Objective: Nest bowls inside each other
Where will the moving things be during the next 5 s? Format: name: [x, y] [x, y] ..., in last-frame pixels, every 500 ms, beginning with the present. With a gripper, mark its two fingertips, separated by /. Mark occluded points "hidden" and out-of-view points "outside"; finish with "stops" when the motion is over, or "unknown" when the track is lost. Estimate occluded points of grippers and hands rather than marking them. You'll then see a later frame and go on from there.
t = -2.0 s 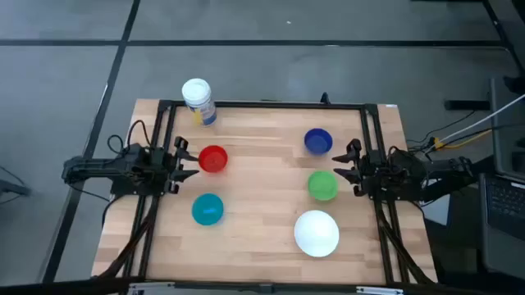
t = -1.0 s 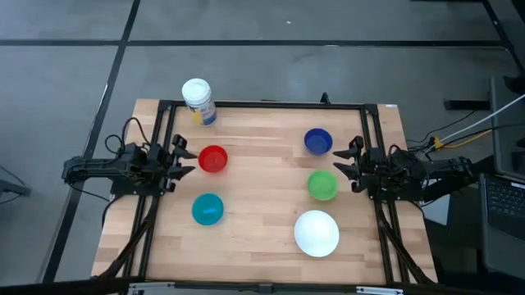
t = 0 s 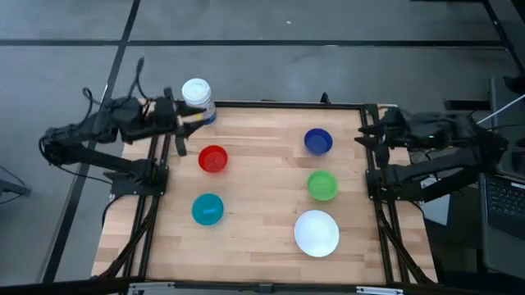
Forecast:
dark blue bowl: [318, 141] [318, 141] [318, 141] [318, 141] [318, 141] [318, 141] [318, 141] [320, 151] [314, 174] [317, 219] [316, 238]
robot's left gripper: [207, 109]/[209, 118] [192, 97]/[195, 105] [198, 92]/[201, 100] [215, 94]/[218, 102] [213, 87]/[216, 95] [212, 83]/[215, 91] [211, 82]/[213, 89] [207, 82]/[209, 90] [207, 84]/[210, 92] [201, 77]/[205, 85] [198, 78]/[201, 86]
robot's right gripper: [355, 139]/[359, 131] [333, 137]/[337, 130] [326, 131]/[330, 127] [320, 134]/[323, 131] [324, 129]/[327, 126] [325, 132]/[331, 128] [324, 141]/[329, 137] [327, 144]/[327, 144] [320, 166]/[320, 166] [326, 214]/[326, 214] [318, 231]/[320, 228]

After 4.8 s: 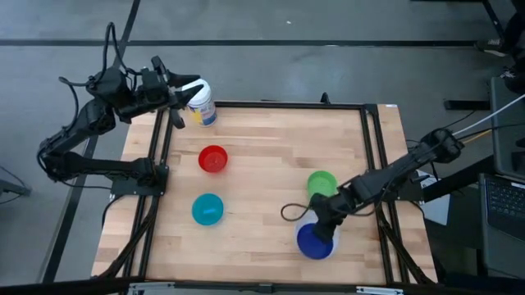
dark blue bowl: [315, 241] [317, 233] [318, 230] [318, 230] [318, 230] [318, 230] [318, 230] [318, 230] hidden hidden hidden
green bowl: [322, 185] [322, 185] [322, 185] [322, 185] [322, 185] [324, 186] [317, 185] [319, 218] [320, 234] stops
robot's left gripper: [200, 78]/[203, 85] [193, 79]/[196, 87] [191, 79]/[193, 87] [192, 80]/[194, 88] [190, 76]/[192, 84] stops
robot's right gripper: [320, 230]/[320, 230] [322, 225]/[327, 219] [317, 188]/[321, 185] [317, 170]/[323, 165] [327, 176]/[332, 170] [331, 182]/[335, 178] [322, 173]/[323, 173] [330, 209]/[330, 209] [328, 223]/[328, 223] [330, 221]/[330, 221] [324, 223]/[327, 218]

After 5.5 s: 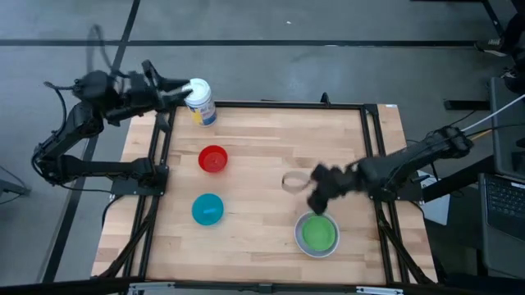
robot's left gripper: [194, 84]/[196, 91] [204, 133]/[205, 138] [201, 151]/[203, 155] [202, 153]/[204, 157] [212, 145]/[214, 148] [211, 149]/[213, 152] [212, 152]/[212, 152] [228, 151]/[228, 152] [212, 140]/[210, 146] [215, 142]/[213, 148] [224, 144]/[224, 144]
robot's right gripper: [308, 198]/[313, 192] [312, 138]/[315, 134] [312, 141]/[313, 136] [311, 141]/[312, 137] [310, 141]/[312, 136] [312, 139]/[314, 136] [313, 137]/[315, 134] stops

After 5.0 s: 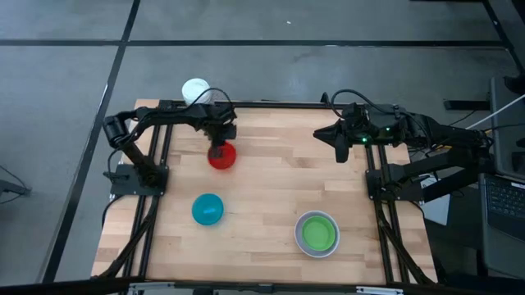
red bowl: [221, 155] [249, 137] [276, 119] [288, 113] [290, 114] [292, 115] [293, 114] [294, 114] [306, 162] [318, 211] [321, 225]
robot's left gripper: [224, 144]/[224, 144] [251, 103]/[251, 103] [277, 100]/[278, 100] [289, 101]/[289, 101] [290, 99]/[290, 99] [285, 99]/[285, 99] [286, 101]/[286, 101] [284, 80]/[285, 83] [244, 38]/[247, 41] [204, 17]/[206, 19] [208, 22]/[209, 23]
robot's right gripper: [314, 135]/[315, 132] [296, 137]/[298, 134] [301, 113]/[307, 107] [301, 109]/[307, 103] [302, 110]/[308, 105] [302, 111]/[308, 105] [304, 112]/[309, 108] [305, 109]/[305, 108] [311, 141]/[311, 141] [325, 192]/[325, 192] [328, 226]/[328, 226]

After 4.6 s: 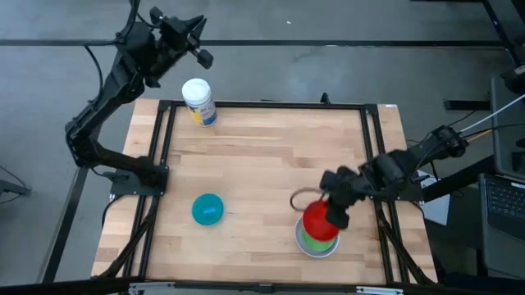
red bowl: [321, 220] [321, 226] [321, 231] [316, 234] [310, 235] stops
teal bowl: [208, 209] [208, 209] [208, 209] [208, 209] [208, 209] [208, 209] [208, 209] [208, 209] [227, 185] [259, 146] [282, 121]
robot's left gripper: [203, 18]/[205, 19] [206, 22]/[208, 23] [202, 22]/[204, 23] [205, 28]/[207, 29] [203, 59]/[204, 60] [187, 140]/[187, 141] [205, 180]/[206, 182] [206, 190]/[207, 195] [210, 193]/[211, 197] [249, 131]/[249, 131] [278, 105]/[278, 105]
robot's right gripper: [325, 203]/[325, 203] [329, 225]/[329, 225] [328, 222]/[328, 222] [314, 222]/[317, 218] [296, 214]/[298, 207] [303, 165]/[301, 160] [300, 150]/[299, 143] [310, 148]/[309, 143] [310, 148]/[309, 144] [308, 148]/[308, 145] [318, 126]/[322, 123]

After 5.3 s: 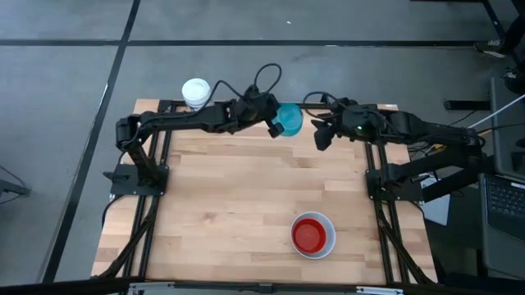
teal bowl: [287, 120] [288, 122] [286, 125] [288, 138] [306, 191] [316, 225] [315, 232] [313, 238] stops
robot's left gripper: [280, 105]/[280, 105] [283, 106]/[283, 106] [282, 109]/[282, 109] [233, 37]/[238, 41] [182, 12]/[187, 15] [177, 8]/[182, 12] [177, 9]/[182, 13] [166, 11]/[171, 15] [168, 14]/[172, 18] stops
robot's right gripper: [312, 121]/[318, 116] [299, 122]/[308, 115] [298, 120]/[300, 119] [299, 120]/[299, 120] [319, 183]/[319, 183] [324, 221]/[324, 221] [318, 221]/[318, 221] [317, 223]/[317, 223] [317, 221]/[317, 221] [317, 219]/[317, 219] [310, 226]/[312, 221]

